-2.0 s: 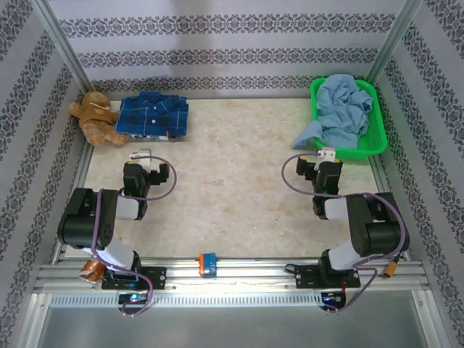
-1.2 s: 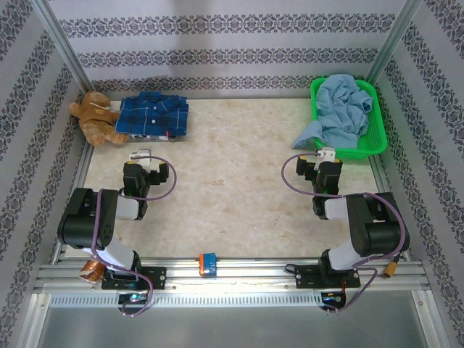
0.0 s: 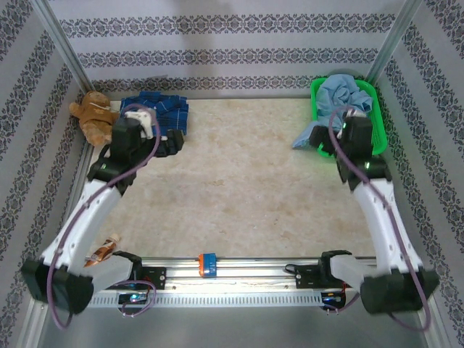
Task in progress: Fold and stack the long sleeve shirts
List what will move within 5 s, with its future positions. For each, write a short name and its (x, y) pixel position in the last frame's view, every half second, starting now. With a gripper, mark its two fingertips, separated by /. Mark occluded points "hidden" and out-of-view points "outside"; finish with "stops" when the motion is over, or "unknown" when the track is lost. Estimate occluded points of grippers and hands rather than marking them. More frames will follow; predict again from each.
light blue long sleeve shirt: (339, 113) (339, 113) (339, 113) (331, 99) (306, 71) (257, 84) (228, 110) (233, 114) (237, 119) stops
robot's left gripper: (152, 136)/(178, 134) (198, 141)/(222, 146) (182, 153)/(208, 154) (167, 146)/(193, 144) (178, 104)/(203, 101) (167, 83)/(184, 82) (179, 94)/(186, 99) (182, 104)/(190, 109) (193, 98)/(203, 97) (203, 80)/(203, 80) (161, 58)/(167, 58)
robot's right gripper: (318, 133)/(345, 142) (340, 109)/(361, 121) (342, 122)/(355, 129) (347, 98)/(348, 98) outside outside (252, 6)/(252, 6) (245, 23)/(245, 23) (236, 30)/(236, 30) (237, 36)/(237, 36) (241, 36)/(241, 37)

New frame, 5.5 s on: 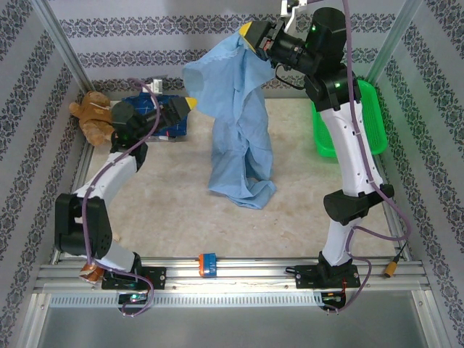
light blue long sleeve shirt: (236, 117) (220, 109) (204, 101) (178, 87) (173, 91) (229, 151) (229, 167) (233, 165) (233, 165) (231, 159) (230, 153)
robot's left gripper: (191, 103)/(194, 101) (208, 90)/(208, 90) (148, 36)/(148, 36) outside outside (227, 81)/(247, 85) (125, 139)/(151, 129) (136, 199)/(154, 181) (146, 186)/(152, 179) (139, 133)/(140, 132) (173, 53)/(174, 52)
robot's right gripper: (241, 31)/(241, 31) (238, 39)/(238, 40) (253, 57)/(254, 57) (223, 45)/(224, 45) (260, 70)/(260, 70) (322, 143)/(334, 155) (270, 152)/(291, 155) (246, 170)/(267, 168) (249, 171)/(270, 170) (252, 174)/(272, 174) (254, 173)/(275, 173)

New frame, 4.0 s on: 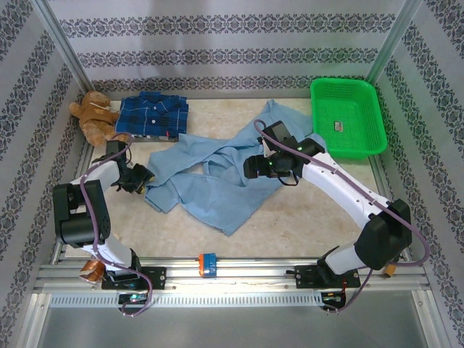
light blue long sleeve shirt: (233, 165) (231, 159) (230, 153) (234, 161) (234, 161) (236, 160) (220, 155) (215, 157) (211, 164) (211, 166) (211, 169)
robot's left gripper: (146, 186)/(152, 179) (139, 129)/(139, 129) (174, 49)/(177, 47) (150, 113)/(172, 100) (150, 200)/(172, 188) (169, 193)/(176, 189) (134, 122)/(134, 122) (137, 131)/(137, 131) (132, 204)/(134, 203) (105, 216)/(120, 200) (150, 184)/(164, 171)
robot's right gripper: (249, 171)/(270, 170) (252, 174)/(273, 173) (254, 173)/(275, 173) (258, 174)/(279, 174) (253, 174)/(273, 174) (250, 174)/(271, 174) (251, 172)/(272, 172) (260, 156)/(280, 160) (246, 187)/(265, 184) (236, 192)/(253, 191) (246, 185)/(246, 185)

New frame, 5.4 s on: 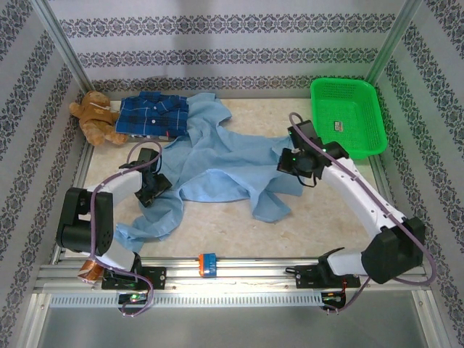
light blue long sleeve shirt: (211, 170) (213, 169) (214, 169) (214, 169) (213, 169) (213, 169) (213, 169) (212, 169) (212, 168) (212, 165) (212, 157)
robot's left gripper: (151, 200)/(165, 188) (149, 199)/(163, 188) (153, 198)/(167, 186) (155, 198)/(169, 187) (149, 199)/(162, 187) (147, 195)/(159, 181) (132, 180)/(149, 164) (141, 175)/(159, 166) (153, 170)/(155, 169) (145, 144)/(146, 144) (131, 111)/(131, 110)
robot's right gripper: (285, 166)/(285, 166) (315, 160)/(317, 161) (294, 179)/(306, 184) (269, 203)/(280, 206) (282, 196)/(282, 196) (296, 185)/(296, 185) (285, 206)/(297, 211) (282, 204)/(295, 210) (275, 195)/(287, 201) (290, 185)/(290, 185) (300, 156)/(300, 156)

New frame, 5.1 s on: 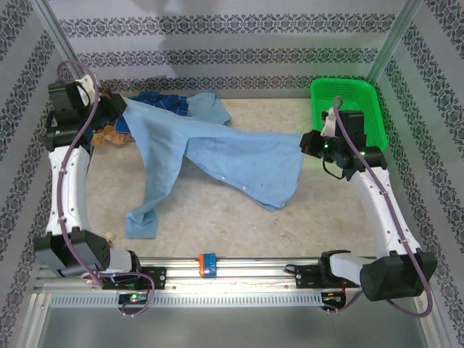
light blue long sleeve shirt: (212, 156) (215, 156) (213, 119) (219, 163) (220, 172) stops
robot's left gripper: (123, 101)/(124, 101) (122, 107)/(122, 107) (113, 80)/(113, 80) (129, 204)/(138, 187) (131, 179)/(149, 161) (136, 211)/(156, 195) (133, 223)/(150, 205) (136, 226)/(149, 209) (142, 222)/(144, 219) (146, 216)/(146, 215) (147, 211)/(147, 210)
robot's right gripper: (302, 142)/(302, 142) (301, 147)/(301, 147) (311, 107)/(311, 108) (297, 214)/(309, 224) (280, 186)/(295, 192) (258, 218)/(274, 216) (284, 228)/(301, 233) (287, 230)/(303, 237) (287, 230)/(302, 238) (283, 228)/(297, 236) (295, 235)/(295, 235)

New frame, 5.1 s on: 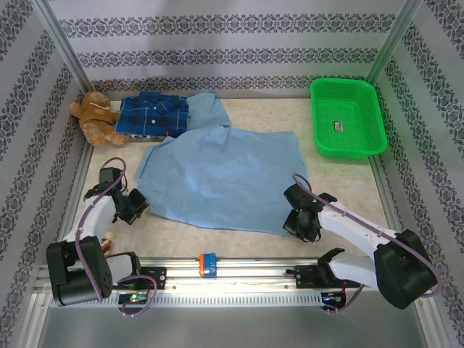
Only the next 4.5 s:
light blue long sleeve shirt: (221, 173) (221, 165) (221, 159) (223, 157) (223, 156) (223, 155) (223, 153) (226, 152) (229, 151) (231, 150)
robot's left gripper: (146, 209)/(146, 208) (139, 187)/(139, 187) (141, 177)/(141, 177) (146, 164)/(146, 164) (140, 165)/(153, 152) (141, 194)/(156, 179) (153, 197)/(162, 184) (161, 181)/(163, 178) (161, 156)/(161, 155) (163, 142)/(164, 142)
robot's right gripper: (294, 233)/(294, 234) (296, 214)/(296, 215) (297, 194)/(298, 195) (294, 179)/(295, 179) (288, 164)/(300, 169) (243, 178)/(258, 174) (219, 196)/(232, 187) (214, 200)/(226, 191) (207, 206)/(220, 203) (194, 198)/(207, 195)

